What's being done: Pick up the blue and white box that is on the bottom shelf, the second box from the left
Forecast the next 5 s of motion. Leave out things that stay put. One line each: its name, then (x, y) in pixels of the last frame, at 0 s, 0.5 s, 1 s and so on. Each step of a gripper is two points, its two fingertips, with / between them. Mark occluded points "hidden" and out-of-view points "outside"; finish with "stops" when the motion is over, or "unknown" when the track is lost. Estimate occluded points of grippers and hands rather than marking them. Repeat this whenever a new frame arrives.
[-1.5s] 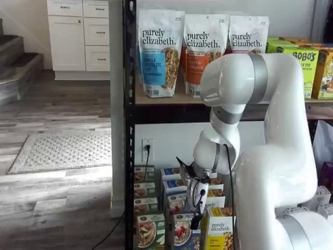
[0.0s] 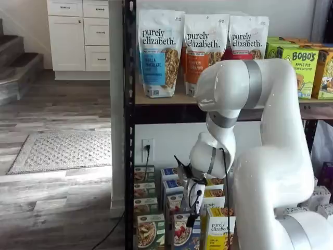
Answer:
robot gripper: (189, 227)/(187, 217) (189, 226)/(187, 216) (189, 226)/(187, 217) (189, 228)/(187, 218) (190, 230)/(187, 221) (190, 232)/(188, 223) (191, 233)/(188, 224) (191, 233)/(188, 226) (190, 233)/(188, 227) stops

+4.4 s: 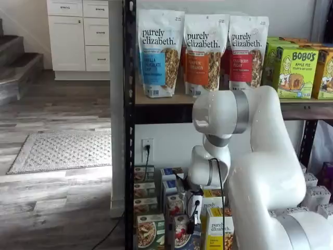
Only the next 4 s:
blue and white oatmeal box: (187, 236) (186, 237) (187, 239) (189, 240) (190, 240) (191, 236) (191, 231) (196, 227) (201, 222)
robot gripper: (190, 233)/(188, 229) (189, 234)/(188, 230) (191, 235)/(189, 231) (193, 237)/(191, 232) (194, 236)/(192, 232) (195, 233)/(193, 228) (195, 226)/(193, 221) (200, 219)/(198, 215) (206, 213)/(203, 208)

